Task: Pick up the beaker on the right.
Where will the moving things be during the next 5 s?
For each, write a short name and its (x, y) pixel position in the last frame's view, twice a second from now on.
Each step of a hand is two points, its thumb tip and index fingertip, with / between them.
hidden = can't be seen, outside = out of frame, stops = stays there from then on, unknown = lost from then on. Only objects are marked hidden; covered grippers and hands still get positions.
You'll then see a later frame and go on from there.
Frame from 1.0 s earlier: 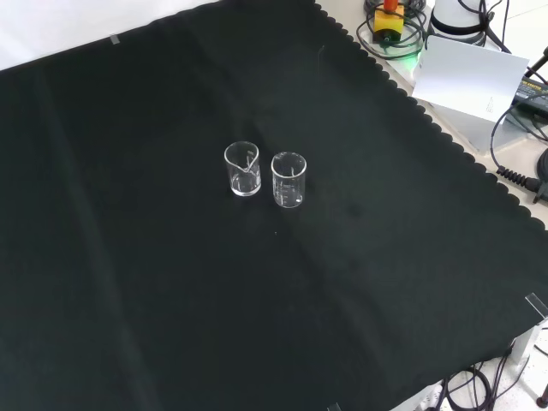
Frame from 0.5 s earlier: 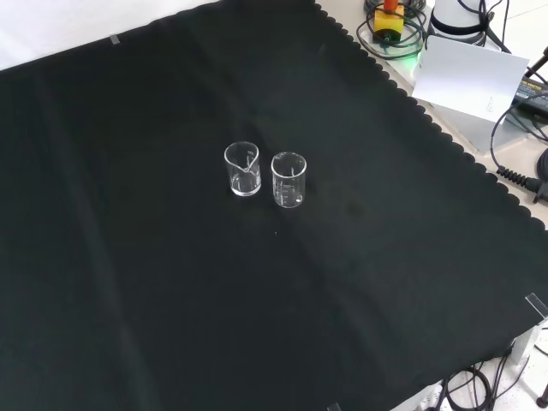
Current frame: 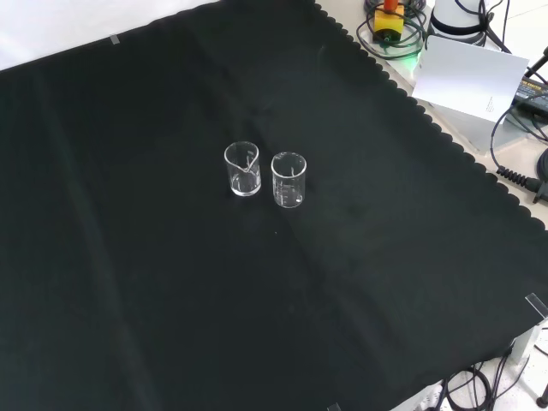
white five-fingered robot hand: outside outside outside (244, 71)/(184, 62) (229, 65)/(169, 52) (240, 103)/(181, 102) (255, 127)/(200, 136) (264, 132)/(210, 144) (263, 144)/(210, 155) (263, 154)/(210, 165) (264, 161)/(210, 173)

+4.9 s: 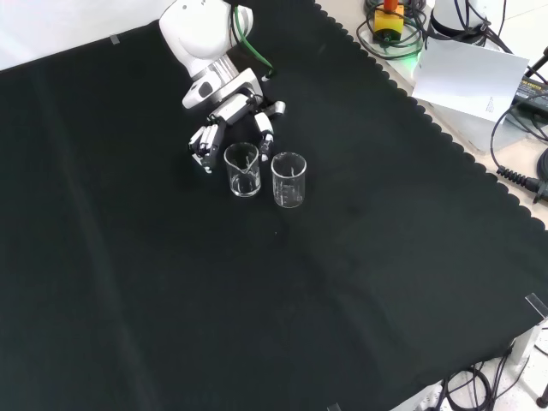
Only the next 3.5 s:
white five-fingered robot hand: (264, 160)/(210, 172) (266, 165)/(212, 179) (270, 164)/(214, 176) (270, 165)/(212, 175) (269, 169)/(211, 177) (266, 171)/(210, 177) (265, 172)/(213, 178) (265, 172)/(224, 177)

